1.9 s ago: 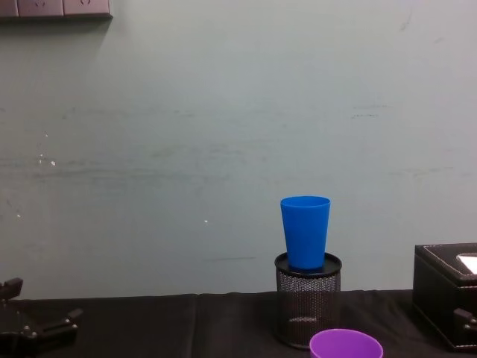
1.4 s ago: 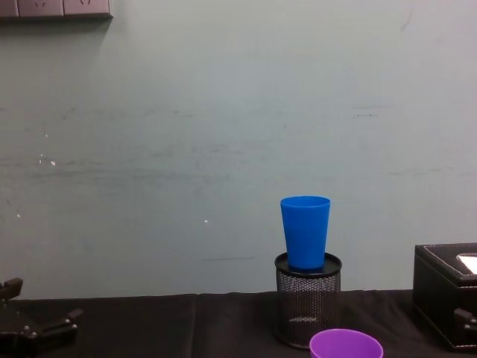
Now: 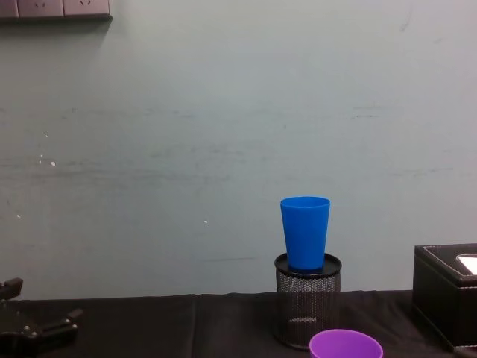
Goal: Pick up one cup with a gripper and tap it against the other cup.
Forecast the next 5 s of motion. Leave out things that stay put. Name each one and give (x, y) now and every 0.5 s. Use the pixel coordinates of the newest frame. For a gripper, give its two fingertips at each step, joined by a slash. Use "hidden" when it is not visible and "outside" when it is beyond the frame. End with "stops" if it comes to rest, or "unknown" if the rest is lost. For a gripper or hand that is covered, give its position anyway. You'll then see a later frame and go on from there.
purple plastic cup: (344, 357) (344, 357) (344, 357) (344, 357) (344, 351) (344, 315) (343, 279) (343, 250) stops
right gripper: (455, 356)/(476, 340) outside (326, 357)/(375, 335) (314, 357)/(364, 333) (311, 349)/(360, 325) (310, 305)/(359, 284) (309, 261)/(358, 242) (309, 226)/(358, 209) stops

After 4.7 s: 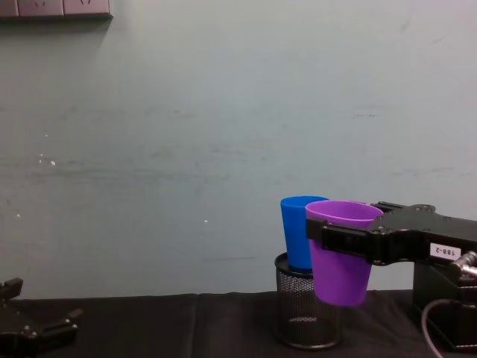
purple plastic cup: (342, 252) (342, 252) (342, 252) (342, 252) (342, 252) (342, 254) (338, 261) (326, 258) (316, 245) (311, 241) (310, 236)
right gripper: (308, 228)/(357, 210) (308, 228)/(357, 210) (308, 228)/(357, 210) (308, 228)/(357, 210) (308, 228)/(357, 210) (308, 230)/(357, 212) (305, 236)/(353, 220) (295, 236)/(340, 222) (287, 225)/(329, 212) (283, 221)/(323, 209) (283, 216)/(323, 204)

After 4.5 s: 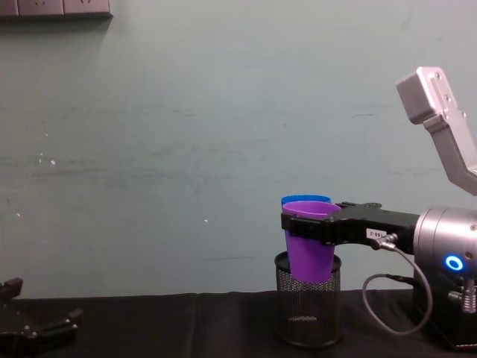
purple plastic cup: (311, 241) (310, 236) (310, 230) (311, 225) (312, 220) stops
right gripper: (283, 221)/(323, 209) (283, 216)/(323, 204) (283, 211)/(323, 200) (283, 206)/(323, 195) (285, 200)/(325, 190) stops

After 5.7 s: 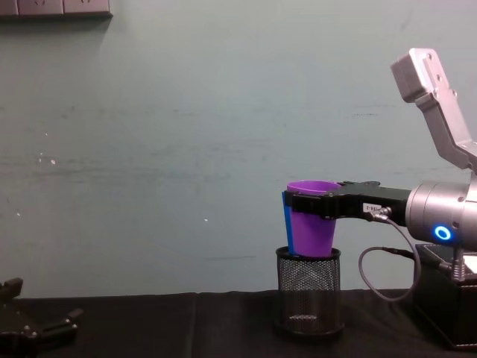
purple plastic cup: (312, 219) (312, 219) (312, 219) (318, 238) (334, 282) (349, 327) (352, 357) (349, 357) stops
blue plastic cup: (307, 222) (307, 222) (307, 223) (306, 226) (307, 229) stops
right gripper: (286, 198)/(326, 189) (286, 198)/(326, 189) (286, 199)/(325, 189) (290, 217)/(331, 205) (302, 262)/(347, 243) (315, 307)/(362, 281) (318, 345)/(365, 318) (314, 356)/(361, 327) (333, 327)/(385, 302) (358, 289)/(417, 270) (396, 308)/(459, 298)

